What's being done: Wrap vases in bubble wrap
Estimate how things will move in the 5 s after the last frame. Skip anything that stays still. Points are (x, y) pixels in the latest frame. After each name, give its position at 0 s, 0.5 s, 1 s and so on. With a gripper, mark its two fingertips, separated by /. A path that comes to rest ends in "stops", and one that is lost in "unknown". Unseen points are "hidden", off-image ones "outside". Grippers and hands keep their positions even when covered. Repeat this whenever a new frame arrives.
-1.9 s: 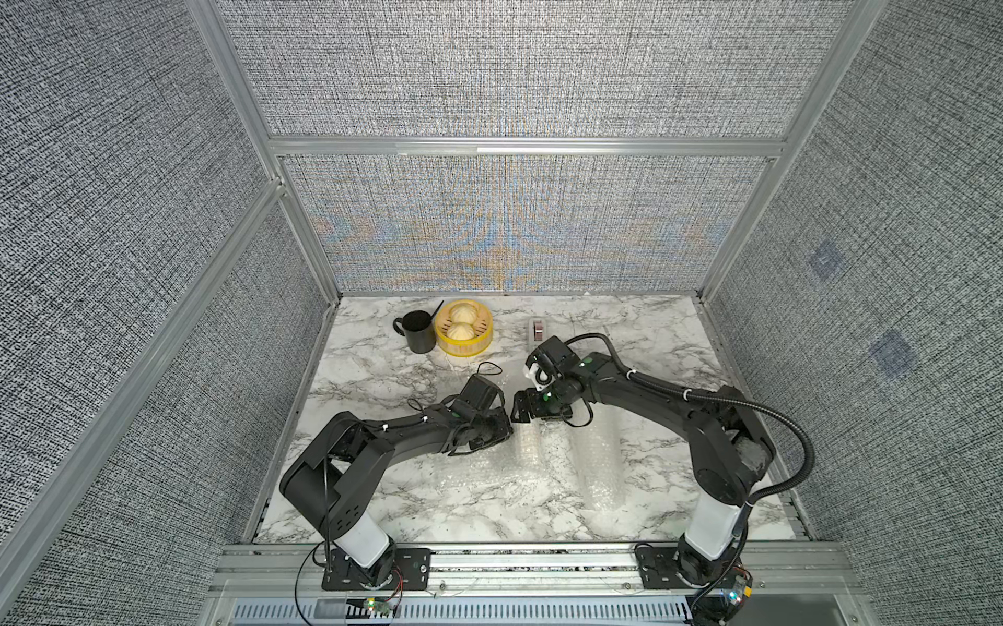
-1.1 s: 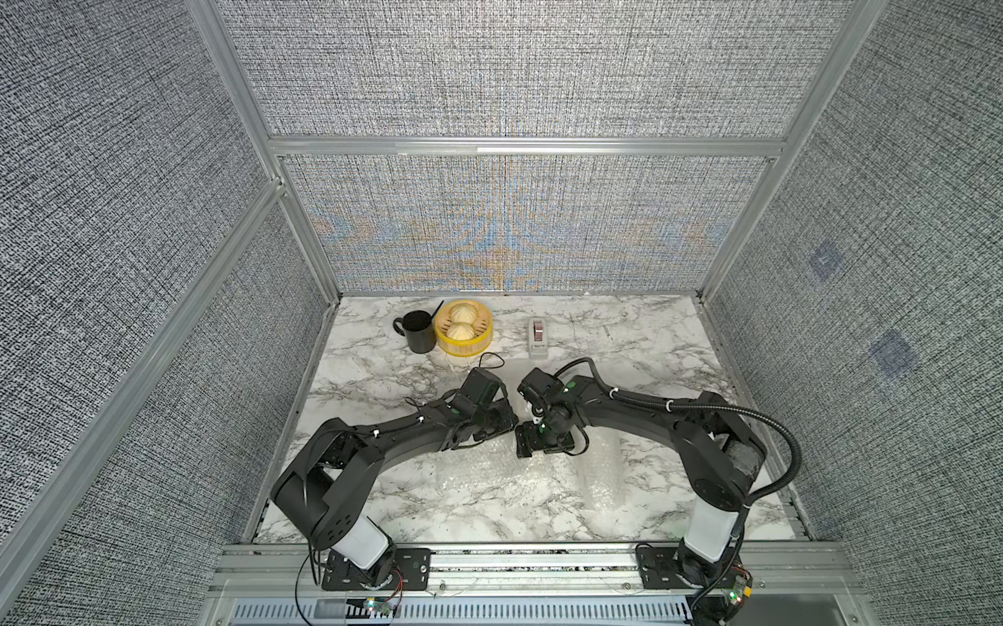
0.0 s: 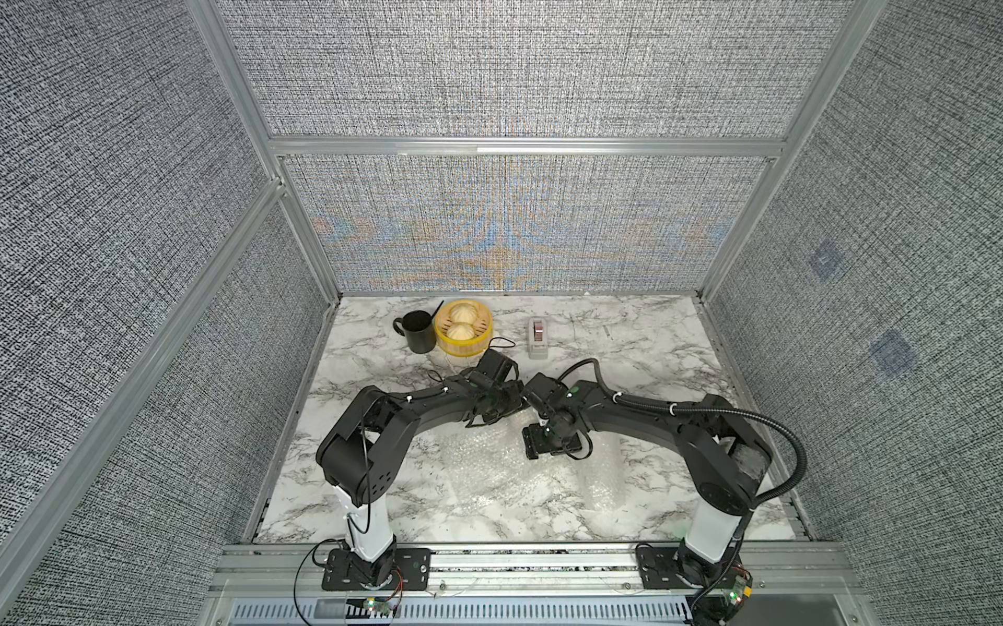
robot's left gripper: (508, 411)/(532, 400) (509, 409)/(523, 402) (506, 409)/(520, 403) (504, 409)/(516, 403) (506, 409)/(518, 403) (507, 409)/(518, 403) (507, 409)/(518, 404) (501, 410)/(517, 403) (483, 424)/(509, 410) (496, 425)/(511, 416) (498, 433)/(502, 431)
robot's right gripper: (527, 455)/(555, 450) (512, 446)/(545, 438) (513, 450)/(546, 440) (515, 457)/(551, 440) (515, 463)/(550, 442) (515, 471)/(549, 447) (518, 467)/(549, 449) (525, 476)/(547, 462) (525, 478)/(546, 464) (528, 481)/(549, 467) (520, 477)/(546, 460)

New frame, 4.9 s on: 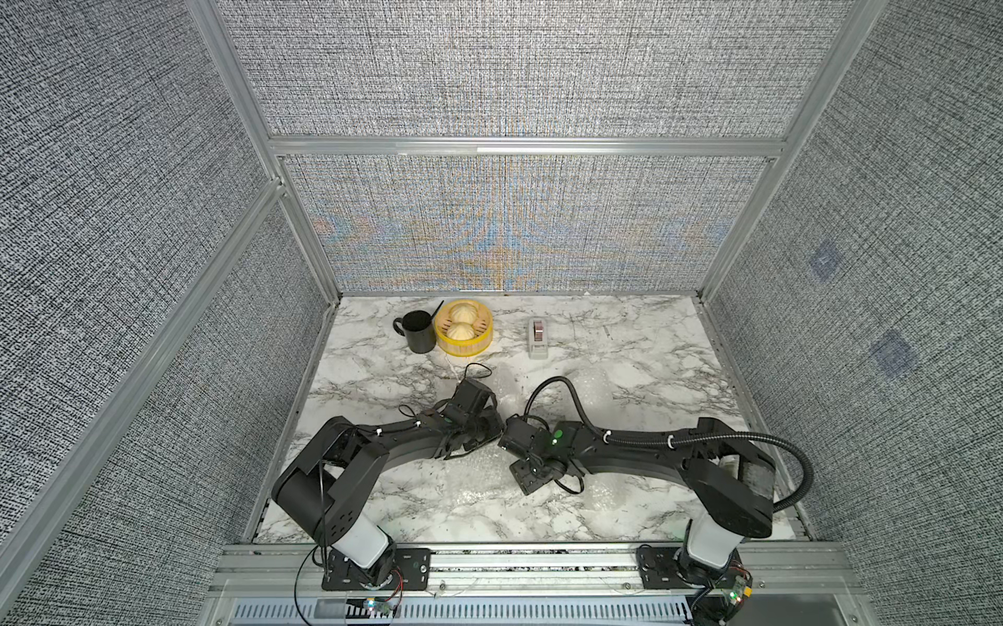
white vase: (522, 438) (521, 438) (520, 438) (519, 438) (518, 438) (516, 438) (516, 438) (512, 438) (506, 439) (495, 441) (480, 443)
robot's left gripper: (500, 430)/(503, 428) (497, 437)/(501, 435) (496, 436)/(500, 434) (486, 423)/(501, 415) (495, 424)/(514, 415) (491, 429)/(508, 420) (487, 429)/(504, 420) (482, 432)/(500, 422) (485, 432)/(494, 426) (470, 452)/(479, 447) (460, 451)/(470, 444)
robot's right gripper: (522, 477)/(545, 461) (514, 452)/(545, 439) (514, 460)/(538, 450) (513, 461)/(535, 451) (512, 459)/(534, 450) (506, 457)/(535, 444) (509, 454)/(533, 446) (509, 455)/(525, 448) (502, 460)/(526, 447) (501, 452)/(529, 443) (488, 457)/(515, 446)

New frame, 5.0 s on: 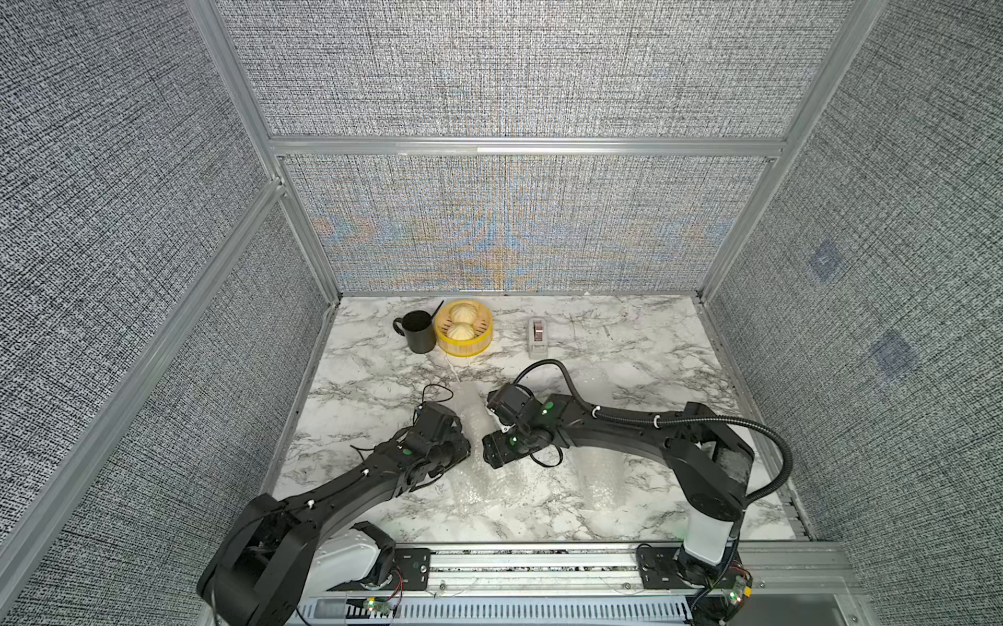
clear bubble wrap sheet: (473, 441) (473, 441) (475, 441) (472, 441) (468, 441) (466, 441) (475, 440) (489, 440) stops
robot's left gripper: (460, 451)/(470, 444) (461, 442)/(481, 428) (466, 441)/(480, 433) (459, 444)/(472, 435) (433, 462)/(448, 450) (445, 461)/(452, 456) (466, 432)/(468, 431) (496, 424)/(498, 423) stops
robot's right gripper: (488, 457)/(515, 446) (483, 459)/(509, 448) (481, 455)/(510, 443) (481, 456)/(499, 448) (480, 457)/(496, 450) (481, 457)/(496, 450) (484, 453)/(498, 448) (494, 445)/(508, 443) (505, 430)/(523, 427) (486, 392)/(506, 394) (487, 398)/(497, 399)

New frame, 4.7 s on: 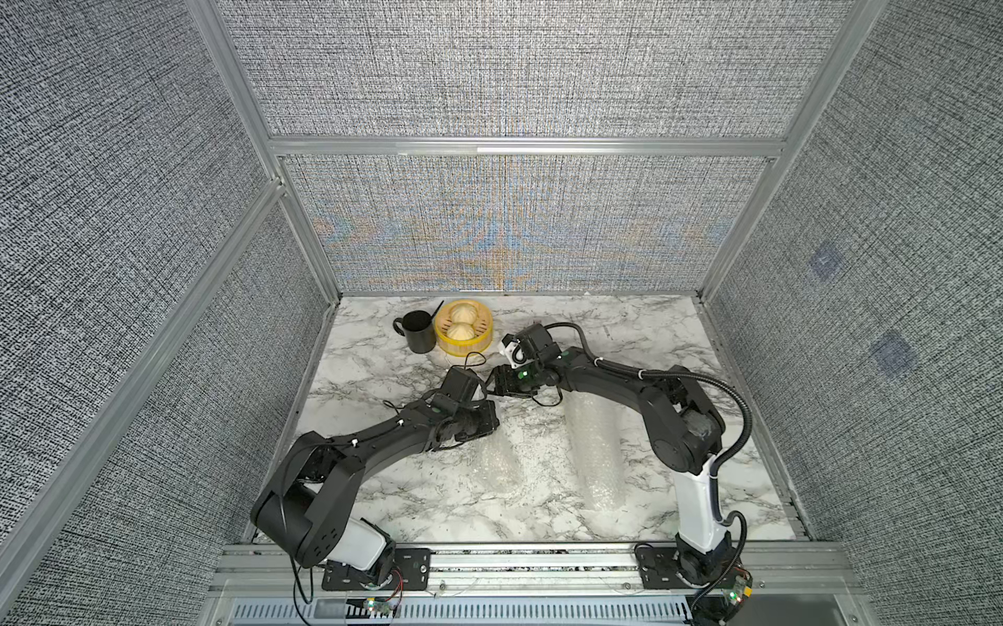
robot's left gripper: (495, 424)/(496, 424) (489, 425)/(493, 424) (461, 428)/(474, 421) (469, 424)/(470, 423) (485, 415)/(485, 414) (490, 417)/(491, 416) (490, 417)/(491, 417) (489, 418)/(490, 418) (480, 417)/(491, 412) (466, 422)/(485, 410) (473, 424)/(493, 411)

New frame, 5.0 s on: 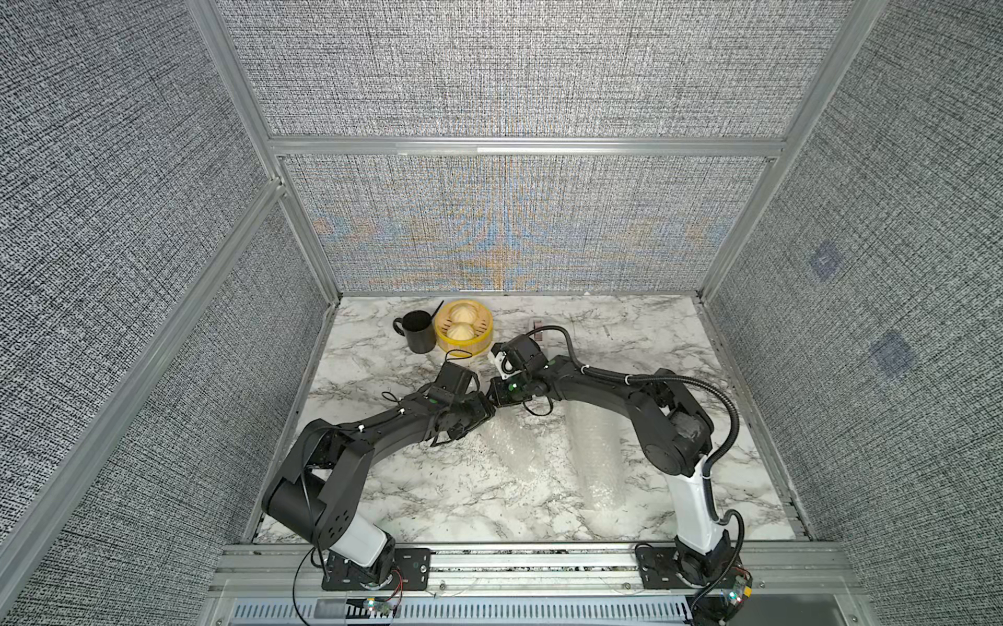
white vase: (508, 437) (508, 437) (508, 437) (502, 437) (495, 438) (487, 438) stops
clear bubble wrap sheet: (508, 435) (508, 435) (508, 435) (502, 435) (495, 435) (487, 435) stops
robot's left gripper: (474, 424)/(494, 411) (475, 425)/(493, 413) (476, 425)/(493, 413) (475, 425)/(493, 413) (470, 423)/(489, 414) (466, 413)/(488, 405) (472, 402)/(491, 396) (475, 398)/(490, 395) stops
robot's right gripper: (485, 400)/(490, 399) (496, 393)/(509, 391) (518, 440)/(532, 435) (527, 448)/(532, 446) (499, 463)/(502, 462) (493, 462)/(496, 461) (491, 461)/(493, 460) (489, 447)/(499, 443) (495, 455)/(502, 452) (507, 402)/(516, 397) (535, 334)/(548, 334)

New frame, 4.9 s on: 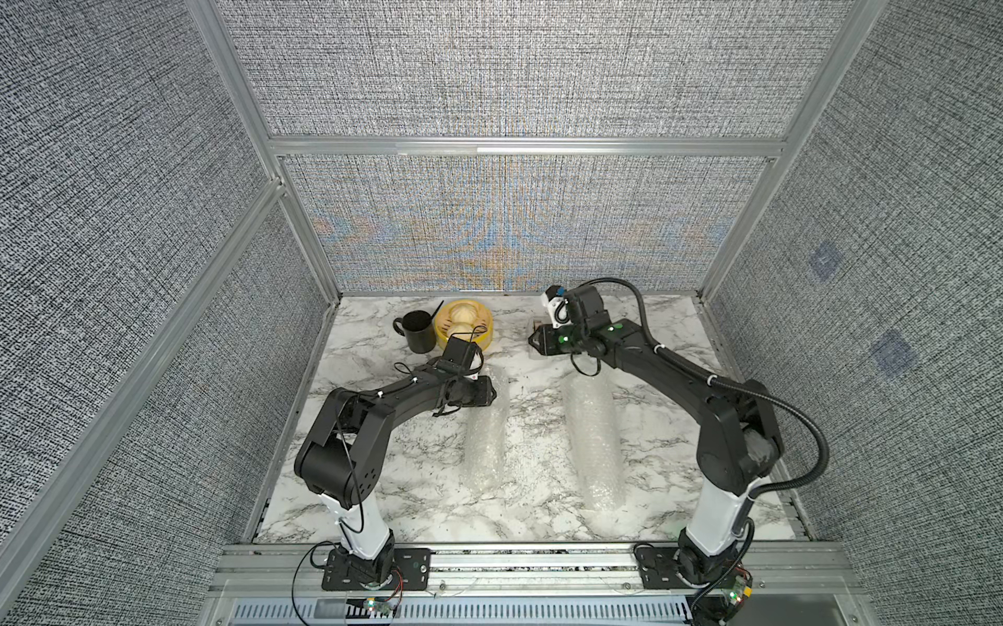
robot's right gripper: (530, 340)/(539, 339) (538, 328)/(549, 333) (535, 336)/(545, 341) (532, 338)/(539, 343) (535, 339)/(540, 342) (535, 339)/(537, 341) (535, 332)/(536, 332) (535, 347)/(536, 347) (538, 358)/(538, 358) stops

